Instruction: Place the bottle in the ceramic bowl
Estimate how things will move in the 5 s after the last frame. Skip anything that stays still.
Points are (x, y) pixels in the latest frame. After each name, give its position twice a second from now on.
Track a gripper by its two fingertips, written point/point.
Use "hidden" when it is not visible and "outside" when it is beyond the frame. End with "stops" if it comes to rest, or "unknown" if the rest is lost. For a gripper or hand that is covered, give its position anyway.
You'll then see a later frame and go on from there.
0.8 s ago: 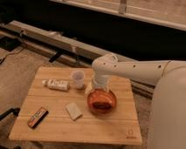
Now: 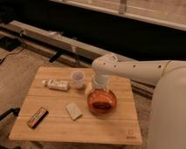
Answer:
white plastic bottle: (57, 85) (57, 85) (57, 85) (57, 85) (57, 85) (57, 85) (57, 85) (57, 85) (57, 85) (57, 85) (52, 89)
robot's right gripper: (88, 95)/(106, 92) (88, 95)/(106, 92) (88, 95)/(106, 92) (88, 95)/(106, 92) (87, 95)/(105, 92) (71, 96)/(89, 90) (53, 101)/(71, 92) (47, 97)/(62, 87) (43, 91)/(58, 81) (44, 93)/(58, 83) (45, 91)/(58, 81)

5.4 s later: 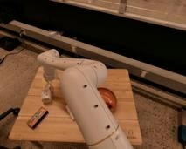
white plastic bottle: (47, 93) (49, 91) (48, 92) (47, 91) (51, 90) (63, 91) (79, 92) (95, 93) (98, 96) (100, 98) (101, 100)
robot's right gripper: (45, 91)/(58, 82) (42, 95)/(57, 86) (41, 99)/(54, 89) (46, 97)/(50, 93) (51, 93)/(52, 93) (66, 93)/(67, 92) (85, 93)/(85, 92) (98, 96)/(99, 96) (94, 100)/(105, 98) (90, 100)/(108, 97) (90, 100)/(108, 97)

